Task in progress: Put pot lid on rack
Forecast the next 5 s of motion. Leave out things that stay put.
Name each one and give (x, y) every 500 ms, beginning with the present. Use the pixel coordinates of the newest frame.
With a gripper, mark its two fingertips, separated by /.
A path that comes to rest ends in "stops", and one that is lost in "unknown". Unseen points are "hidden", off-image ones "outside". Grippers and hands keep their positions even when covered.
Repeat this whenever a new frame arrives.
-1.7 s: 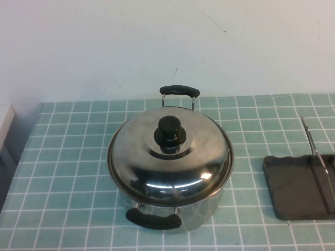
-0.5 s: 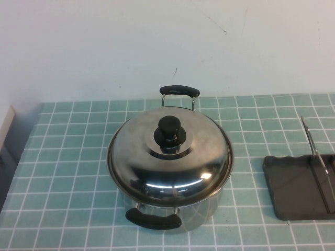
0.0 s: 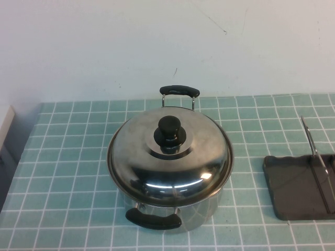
steel pot lid with black knob: (170, 155) (170, 155) (170, 155) (170, 155) (170, 155) (170, 155) (170, 155) (172, 152) (183, 141) (213, 152) (235, 159)
left gripper: outside outside outside outside (3, 137)/(18, 198) (76, 98)/(123, 114) (137, 102)/(177, 116) (166, 109)/(199, 123) (171, 92)/(193, 101) (189, 83)/(212, 91) (210, 90)/(232, 99)

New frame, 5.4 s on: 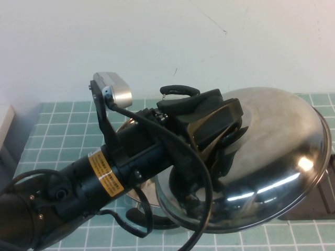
steel pot lid with black knob: (243, 160) (246, 163) (273, 153) (303, 99) (314, 102) (321, 121) (327, 140) (328, 145) stops
left gripper: (218, 93)/(239, 102) (221, 96)/(241, 105) (219, 96)/(241, 107) (174, 79)/(187, 88) (135, 84)/(144, 93) (99, 96)/(107, 104) (63, 108)/(71, 115) (17, 173)/(23, 180) (10, 195)/(17, 202) (14, 207)/(23, 214) (20, 218)/(31, 225)
right gripper: outside (312, 122)/(320, 142) (294, 121)/(301, 134) (311, 92)/(318, 100) (321, 88)/(327, 95) (326, 93)/(331, 99) (332, 97)/(334, 104) outside outside outside outside

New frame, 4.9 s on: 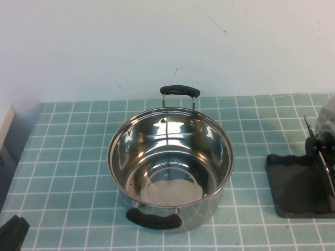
left gripper: (17, 216)/(27, 224) (27, 222)/(38, 229) (29, 223)/(40, 230) (29, 223)/(40, 230) (29, 223)/(40, 230) (32, 224)/(43, 232) (35, 226)/(45, 233) outside (1, 240)/(5, 246) outside outside

